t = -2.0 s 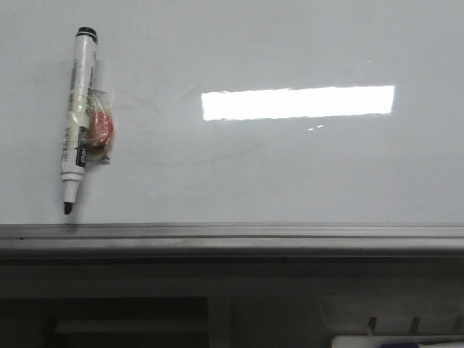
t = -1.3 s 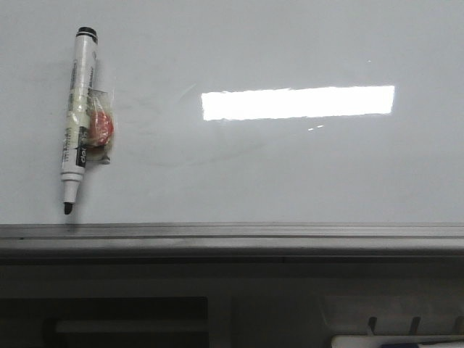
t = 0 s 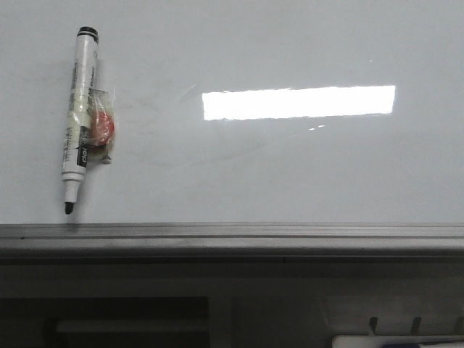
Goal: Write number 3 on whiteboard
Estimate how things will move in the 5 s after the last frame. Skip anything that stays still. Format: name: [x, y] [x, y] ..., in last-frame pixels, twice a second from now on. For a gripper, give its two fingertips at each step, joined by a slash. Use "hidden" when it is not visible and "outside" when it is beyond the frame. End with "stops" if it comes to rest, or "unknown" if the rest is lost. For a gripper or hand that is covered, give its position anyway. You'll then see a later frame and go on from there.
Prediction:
white marker with taped red magnet: [80, 120] [80, 120] [80, 120] [80, 120] [80, 120] [80, 120] [80, 120] [80, 120] [79, 124] [95, 130] [142, 128]
left gripper: outside outside outside outside outside outside [85, 88]/[28, 110] [111, 124]/[53, 131] [109, 138]/[67, 131] [109, 167]/[80, 152] [141, 184]/[121, 160]

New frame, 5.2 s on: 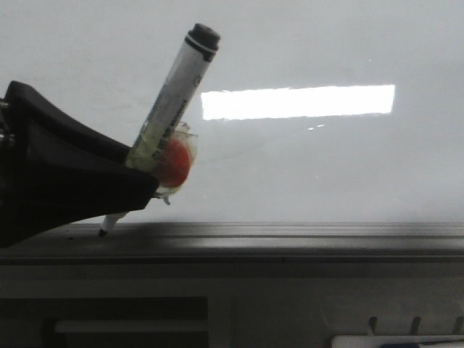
white marker with taped red magnet: [161, 128] [181, 151] [185, 158] [174, 143] [173, 73] [207, 10] [236, 16] [249, 22] [221, 42] [193, 62] [166, 84]
left gripper: [154, 191]/[138, 163] [169, 210]/[157, 175] [172, 216]/[161, 180] [156, 203]/[138, 151] [113, 150]/[83, 80] [84, 98]/[51, 39] [84, 91]/[50, 36] [89, 98]/[55, 42] [102, 113]/[67, 55] [115, 129]/[80, 69] [140, 155]/[104, 91]
right gripper: outside [209, 158]/[228, 120] [197, 158]/[212, 128] [177, 135]/[191, 117] [160, 101]/[178, 91] outside outside outside outside outside [180, 49]/[202, 45]

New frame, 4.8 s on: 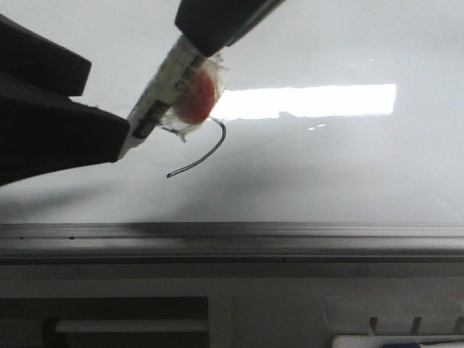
white marker with taped red magnet: [176, 74] [150, 98] [151, 100] [150, 83] [60, 73] [87, 76] [99, 84] [100, 92] [101, 97] stops
left gripper: [123, 138]/[87, 77] [165, 180]/[129, 112] [165, 186]/[127, 141] [165, 174]/[127, 132] [95, 140]/[62, 104] [121, 137]/[94, 101] [119, 123]/[85, 109] [104, 105]/[59, 118] [18, 22]/[0, 45] outside outside
right gripper: [191, 41]/[214, 38] [164, 62]/[185, 57] [162, 59]/[188, 54] [81, 33]/[199, 10] outside outside outside outside outside outside outside

